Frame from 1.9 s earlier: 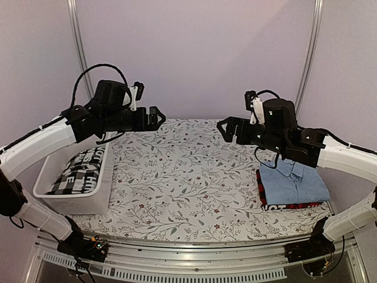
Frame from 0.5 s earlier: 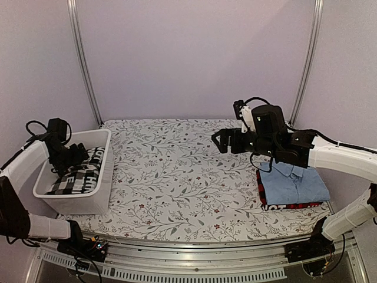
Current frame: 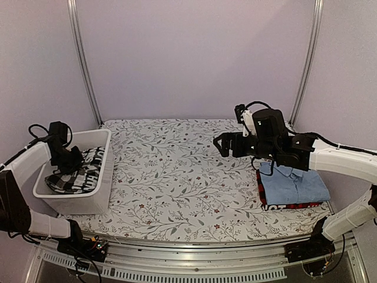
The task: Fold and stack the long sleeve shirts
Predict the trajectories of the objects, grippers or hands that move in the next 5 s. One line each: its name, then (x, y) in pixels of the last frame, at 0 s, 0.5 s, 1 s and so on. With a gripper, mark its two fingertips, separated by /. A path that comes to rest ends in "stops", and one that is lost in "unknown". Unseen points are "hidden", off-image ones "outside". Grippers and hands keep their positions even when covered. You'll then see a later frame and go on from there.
black and white plaid shirt: (78, 173) (75, 165) (105, 122) (139, 98) (188, 160) (186, 172) (186, 173) (186, 173) (188, 174) (163, 168) (191, 181)
robot's left gripper: (79, 167)/(81, 166) (74, 146)/(75, 145) (79, 91)/(79, 91) (135, 54)/(136, 54) (189, 128)/(190, 128) (164, 134)/(180, 131) (137, 141)/(155, 136) (129, 141)/(146, 134) (131, 145)/(147, 137) (133, 149)/(149, 141) (134, 152)/(149, 144)
robot's right gripper: (214, 142)/(236, 139) (214, 142)/(236, 140) (213, 137)/(235, 135) (214, 129)/(237, 128) (220, 131)/(244, 129) (209, 155)/(231, 150) (172, 170)/(194, 160) (158, 177)/(180, 166) (182, 173)/(183, 173) (169, 140)/(169, 140) (222, 167)/(225, 168)

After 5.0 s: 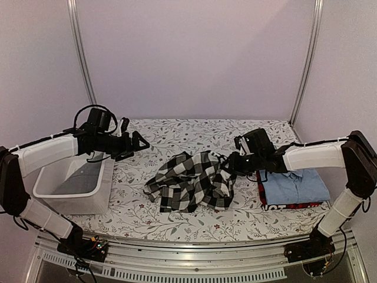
black and white plaid shirt: (193, 182) (194, 184) (191, 185) (178, 187) (175, 187) (176, 187) (176, 187) (178, 186) (183, 181) (187, 178) (190, 176)
robot's left gripper: (134, 153)/(149, 145) (141, 173)/(157, 166) (142, 181)/(158, 175) (140, 181)/(156, 175) (138, 180)/(152, 175) (132, 187)/(147, 183) (133, 193)/(146, 188) (143, 167)/(143, 167) (164, 127)/(164, 127) (195, 120)/(195, 120) (187, 124)/(203, 123)
robot's right gripper: (221, 167)/(226, 169) (206, 147)/(228, 148) (205, 179)/(225, 175) (195, 191)/(203, 189) (189, 183)/(195, 182) (187, 176)/(200, 175) (187, 174)/(201, 172) (187, 170)/(202, 168) (197, 157)/(213, 156) (215, 150)/(233, 150) (209, 154)/(230, 153)

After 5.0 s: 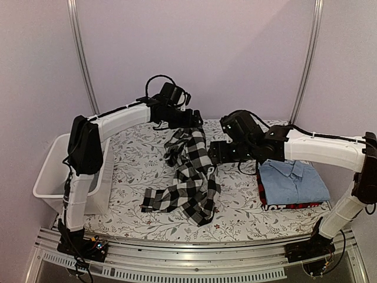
black and white plaid shirt: (190, 176) (190, 176) (192, 175) (192, 174) (193, 172) (192, 171) (191, 169) (196, 166) (198, 164) (197, 165) (207, 138)
robot's left gripper: (184, 124)/(202, 123) (158, 146)/(173, 144) (156, 187)/(171, 188) (168, 197)/(173, 198) (152, 173)/(152, 173) (122, 129)/(122, 129) (160, 113)/(160, 113) (212, 85)/(212, 85) (208, 75)/(208, 75) (205, 80)/(205, 80) (160, 33)/(160, 33)
robot's right gripper: (207, 155)/(228, 153) (201, 170)/(215, 167) (222, 184)/(226, 184) (218, 183)/(229, 182) (203, 155)/(219, 154) (201, 162)/(212, 161) (209, 155)/(227, 153) (222, 143)/(243, 143) (203, 180)/(226, 176) (191, 196)/(208, 193) (241, 140)/(241, 140)

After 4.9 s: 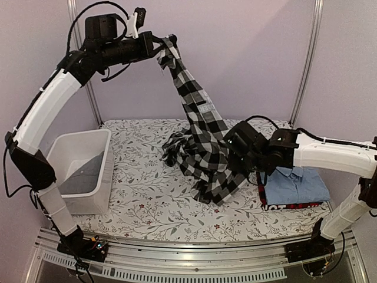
black and white plaid shirt: (203, 143) (234, 105) (215, 146) (213, 153) (196, 151) (192, 151) (194, 152) (194, 152) (194, 152) (193, 152) (190, 152)
robot's left gripper: (167, 44)/(167, 44) outside (132, 94)/(132, 94) (129, 106)/(129, 106) (111, 99)/(113, 99) (127, 110)/(139, 106) (181, 136)/(193, 135) (213, 178)/(226, 183) (219, 186)/(229, 191) (214, 173)/(214, 173) (185, 133)/(185, 133)
robot's right gripper: (236, 159)/(236, 159) (268, 39)/(268, 39) (204, 96)/(212, 96) (208, 119)/(222, 119) (200, 159)/(215, 158) (206, 173)/(221, 173) (239, 161)/(251, 164) (247, 168)/(258, 172) (246, 167)/(257, 171) (243, 169)/(255, 172) (220, 166)/(234, 169)

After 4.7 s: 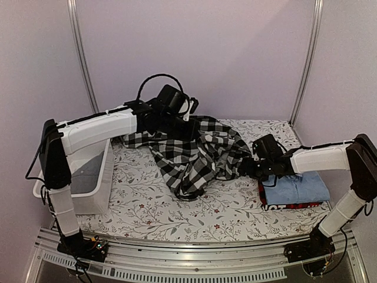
black and white plaid shirt: (192, 152) (188, 152) (186, 152) (192, 154) (198, 157) stops
robot's left gripper: (199, 137)/(199, 137) (182, 133)/(182, 133) (182, 136)/(182, 136) (204, 151)/(204, 151) (197, 155)/(207, 155) (185, 164)/(195, 165) (188, 174)/(195, 175) (183, 175)/(183, 175) (169, 175)/(172, 175) (182, 176)/(193, 178) (186, 174)/(194, 176)
robot's right gripper: (238, 170)/(250, 174) (214, 171)/(230, 173) (241, 166)/(241, 166) (274, 107)/(275, 107) (253, 120)/(269, 120) (234, 158)/(251, 157) (236, 178)/(252, 178) (233, 187)/(248, 187) (237, 191)/(245, 190) (241, 189)/(241, 189) (241, 189)/(241, 189)

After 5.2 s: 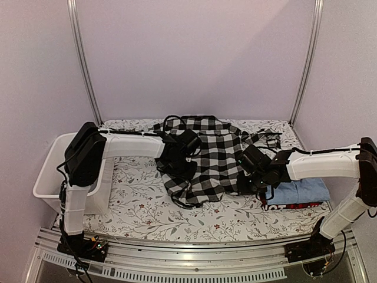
black and white plaid shirt: (199, 158) (197, 159) (194, 163) (194, 170) (194, 170) (194, 169) (197, 167) (201, 163) stops
robot's left gripper: (187, 177)/(188, 177) (157, 174)/(157, 174) (136, 190)/(136, 190) (129, 191)/(137, 193) (153, 176)/(156, 176) (149, 189)/(150, 189) (154, 188)/(155, 188) (164, 184)/(169, 184) (199, 190)/(207, 194) (218, 208)/(225, 215) (219, 213)/(222, 216)
robot's right gripper: (241, 189)/(241, 189) (238, 187)/(238, 187) (246, 197)/(247, 197) (238, 192)/(251, 191) (219, 162)/(228, 163) (225, 150)/(232, 153) (228, 138)/(234, 141) (227, 140)/(237, 142) (231, 162)/(242, 162) (241, 162)/(252, 164) (243, 166)/(254, 168)

